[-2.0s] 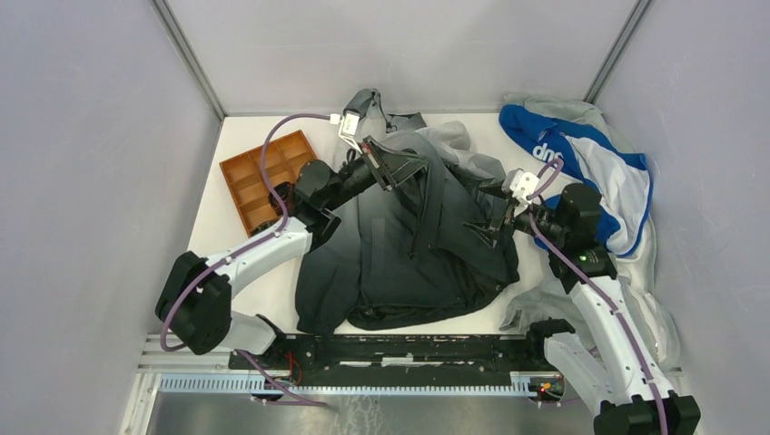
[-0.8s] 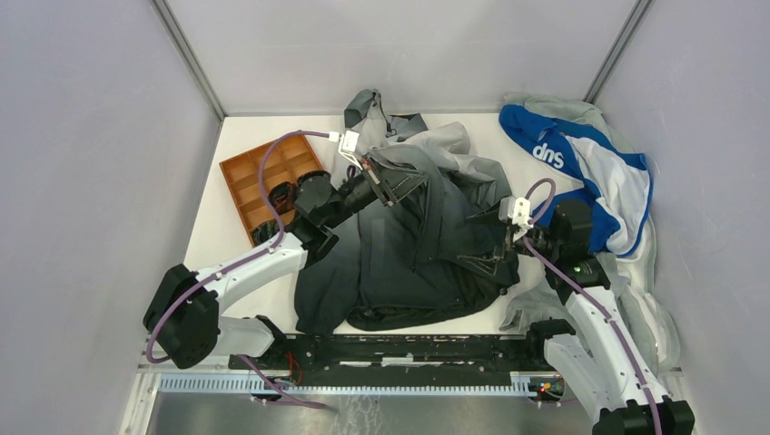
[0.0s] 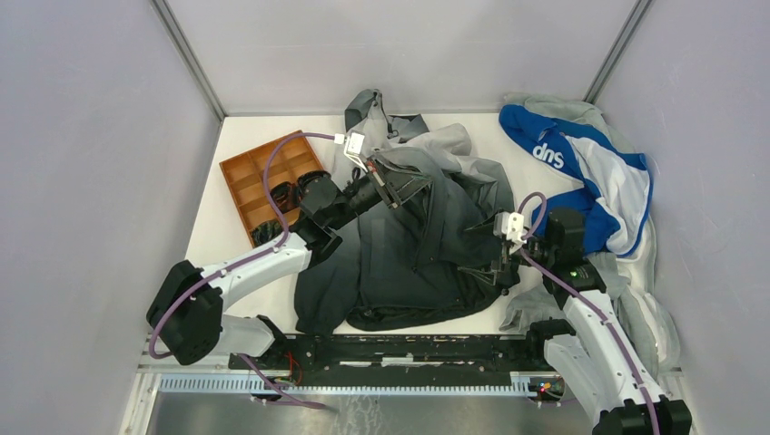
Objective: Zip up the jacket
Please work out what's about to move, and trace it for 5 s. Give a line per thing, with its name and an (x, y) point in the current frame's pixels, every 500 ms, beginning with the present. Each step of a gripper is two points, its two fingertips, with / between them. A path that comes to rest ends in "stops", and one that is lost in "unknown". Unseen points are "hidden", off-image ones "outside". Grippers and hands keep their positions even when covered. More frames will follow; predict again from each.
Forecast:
robot's left gripper: (432, 175)/(432, 175) (433, 175)/(433, 175) (432, 174)/(432, 174) (433, 174)/(433, 174) (431, 176)/(431, 176) (382, 184)/(402, 181) (358, 122)/(380, 108) (413, 8)/outside (406, 49)/(428, 24) (393, 214)/(412, 211) (419, 242)/(435, 240)
robot's right gripper: (458, 266)/(464, 232) (458, 266)/(464, 232) (457, 261)/(468, 232) (456, 254)/(470, 230) (464, 224)/(464, 224) (469, 224)/(469, 224) (466, 225)/(466, 225) stops

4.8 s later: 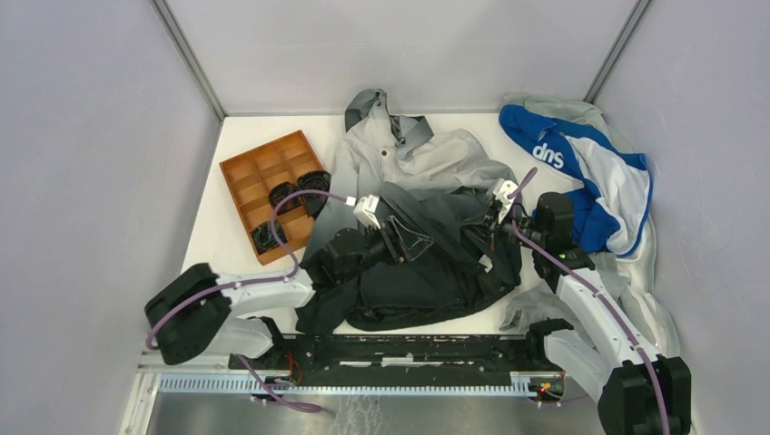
robot's left gripper: (416, 237)/(431, 236) (426, 246)/(439, 243) (449, 243)/(449, 243) (433, 220)/(433, 220) (438, 212)/(438, 212) (437, 211)/(437, 211) (442, 210)/(442, 210) (441, 212)/(441, 212) (442, 244)/(444, 247) (433, 246)/(438, 251) (446, 258)/(448, 260)
robot's right gripper: (461, 223)/(461, 223) (460, 223)/(460, 223) (461, 224)/(461, 224) (479, 227)/(487, 215) (477, 228)/(487, 195) (471, 254)/(485, 219) (477, 233)/(478, 231) (484, 240)/(484, 240) (479, 237)/(479, 237) stops

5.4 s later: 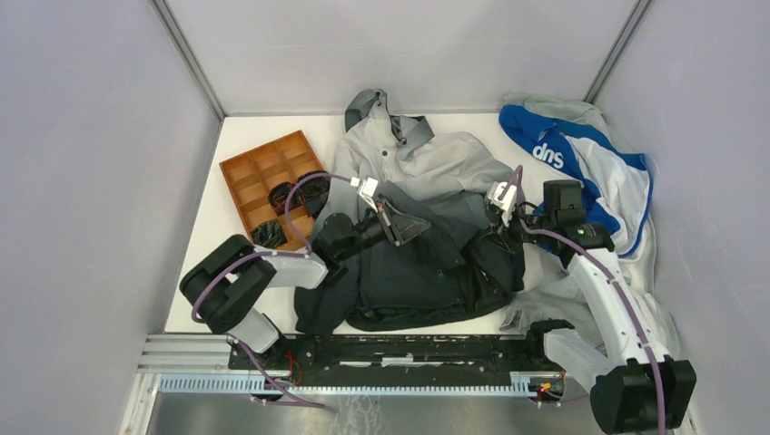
robot's left gripper: (430, 220)/(430, 220) (426, 192)/(426, 192) (429, 181)/(429, 181) (425, 184)/(425, 184) (417, 174)/(422, 170) (393, 172)/(406, 167) (408, 218)/(421, 220) (419, 215)/(428, 216) (429, 229)/(430, 229) (452, 216)/(452, 216) (465, 191)/(465, 191)
robot's right gripper: (481, 236)/(483, 232) (480, 229)/(487, 209) (460, 261)/(460, 243) (461, 245)/(462, 233) (476, 249)/(480, 238) (469, 245)/(472, 232) (467, 247)/(469, 233) (467, 251)/(470, 237) (467, 250)/(470, 236) (476, 236)/(482, 223) (473, 244)/(493, 219)

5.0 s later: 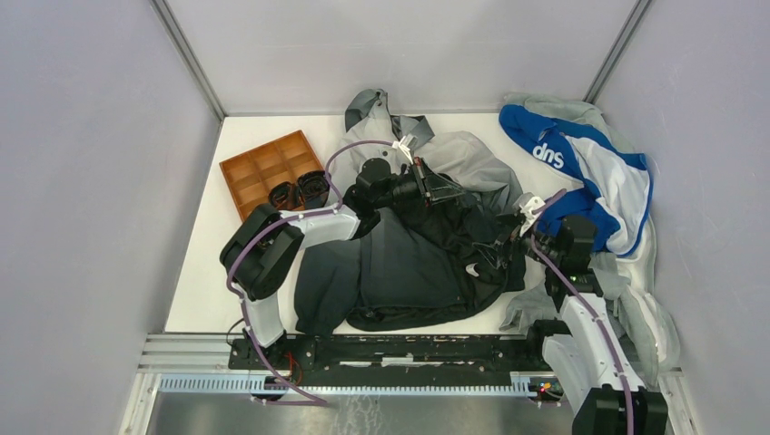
robot's left gripper: (465, 191)/(465, 191) (467, 189)/(467, 189) (466, 190)/(466, 190) (470, 204)/(470, 204) (475, 232)/(475, 232) (474, 229)/(474, 229) (469, 219)/(469, 219) (475, 206)/(475, 206) (479, 196)/(479, 196) stops
robot's right gripper: (473, 242)/(494, 217) (456, 222)/(485, 204) (485, 202)/(518, 193) (500, 211)/(523, 201) (498, 232)/(523, 211) (487, 235)/(508, 207) (498, 217)/(520, 188) (502, 227)/(518, 196) (498, 215)/(515, 188) (499, 199)/(507, 188) (502, 199)/(502, 199)

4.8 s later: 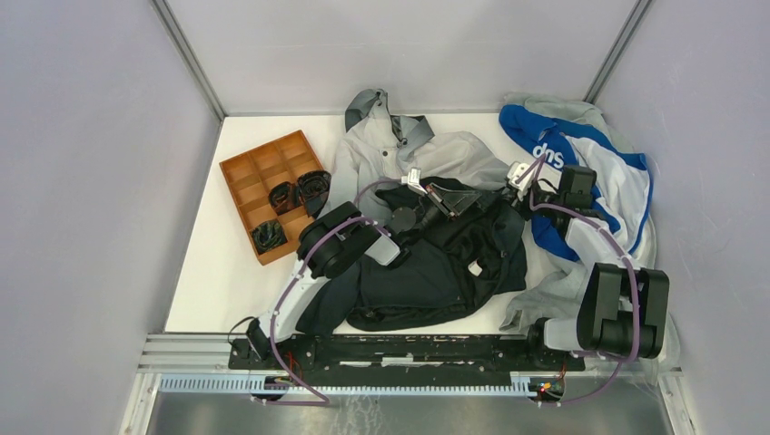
robot's left gripper: (480, 192)/(480, 192) (486, 210)/(486, 209) (487, 232)/(487, 231) (490, 232)/(490, 231) (491, 232)/(492, 231) (492, 233)/(493, 231) (491, 234)/(493, 232) (485, 239)/(490, 235) (476, 246)/(483, 240) (472, 240)/(480, 235) (463, 238)/(472, 236)
robot's right gripper: (500, 197)/(500, 197) (505, 216)/(505, 216) (510, 239)/(512, 236) (510, 235)/(519, 217) (497, 238)/(506, 224) (501, 236)/(508, 226) (503, 232)/(510, 225) (503, 233)/(510, 225) (503, 234)/(509, 226) (501, 236)/(510, 226) (501, 228)/(512, 215)

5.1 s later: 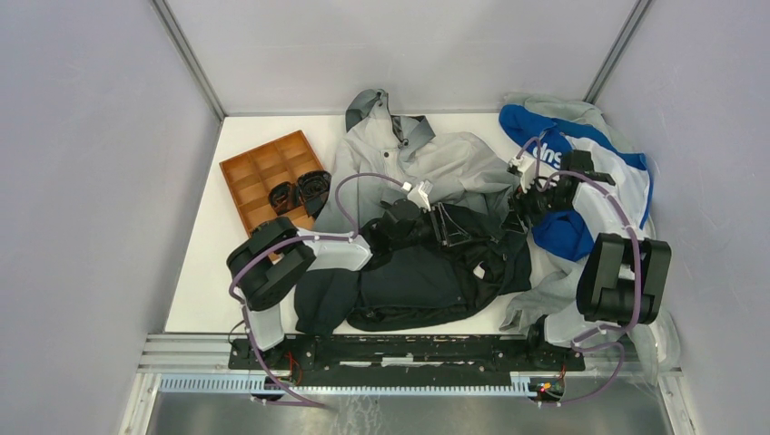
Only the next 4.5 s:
robot's left gripper: (461, 239)/(470, 237) (451, 231)/(460, 231) (431, 231)/(442, 232) (425, 233)/(435, 233) (408, 223)/(425, 226) (392, 234)/(415, 244) (408, 269)/(423, 295) (405, 272)/(419, 300) (413, 273)/(427, 301) (411, 274)/(430, 301)
robot's right gripper: (501, 226)/(511, 214) (495, 229)/(501, 218) (493, 229)/(494, 228) (484, 232)/(485, 231) (487, 219)/(488, 218) stops

